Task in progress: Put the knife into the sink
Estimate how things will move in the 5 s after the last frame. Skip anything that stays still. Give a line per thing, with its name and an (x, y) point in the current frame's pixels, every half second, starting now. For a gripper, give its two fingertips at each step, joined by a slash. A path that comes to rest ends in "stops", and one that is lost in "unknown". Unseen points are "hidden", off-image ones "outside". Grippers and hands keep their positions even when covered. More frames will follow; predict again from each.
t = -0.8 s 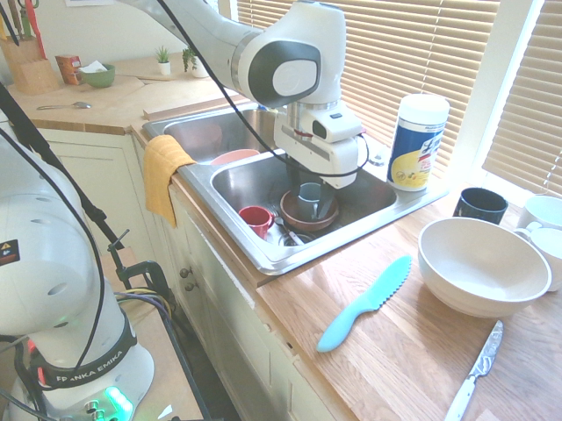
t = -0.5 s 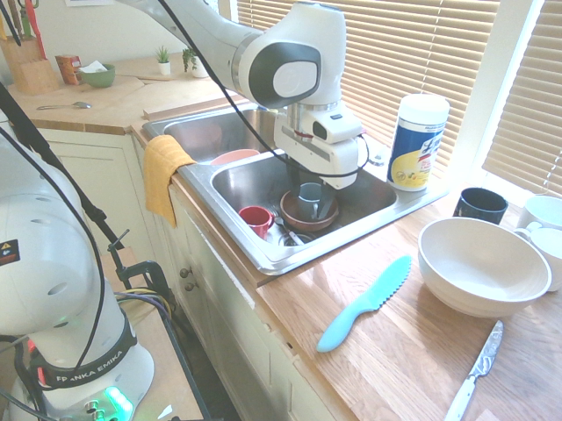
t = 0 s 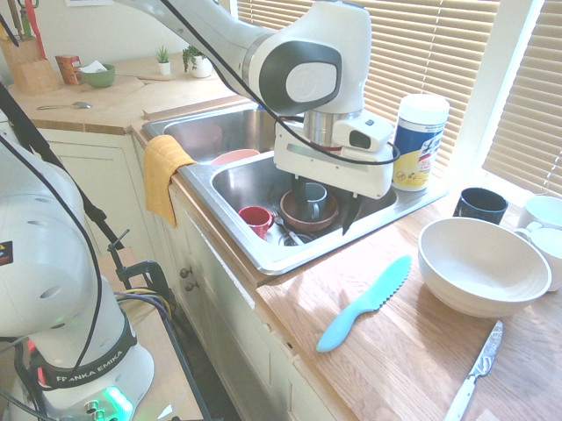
light blue plastic knife: (365, 303) (365, 303) (365, 303) (365, 303) (363, 303) (358, 304) (360, 299) (372, 268) (357, 210) (334, 161) (307, 176)
gripper: (350, 237)/(310, 223) (365, 277)/(321, 261) (372, 303)/(329, 284) (377, 310)/(334, 290) (371, 314)/(338, 294) (362, 308)/(346, 299) (359, 304)/(352, 300) (374, 265)/(366, 261) (379, 205)/(371, 201) (328, 154)/(323, 152) (298, 174)/(295, 171)

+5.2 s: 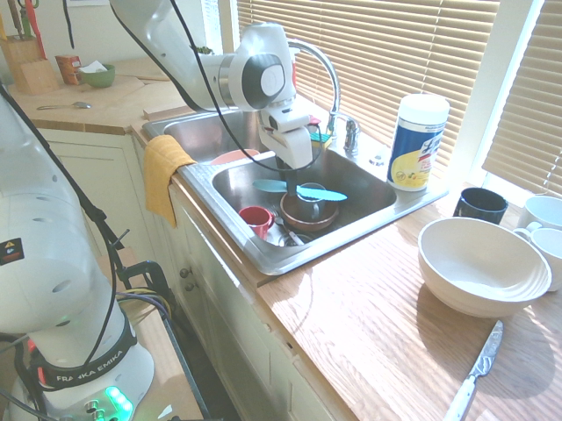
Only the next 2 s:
light blue plastic knife: (300, 190) (300, 212) hidden hidden hidden
gripper: (292, 190)/(290, 188) (292, 213)/(290, 210) (295, 226)/(293, 224) (295, 237)/(292, 234) (298, 243)/(293, 237)

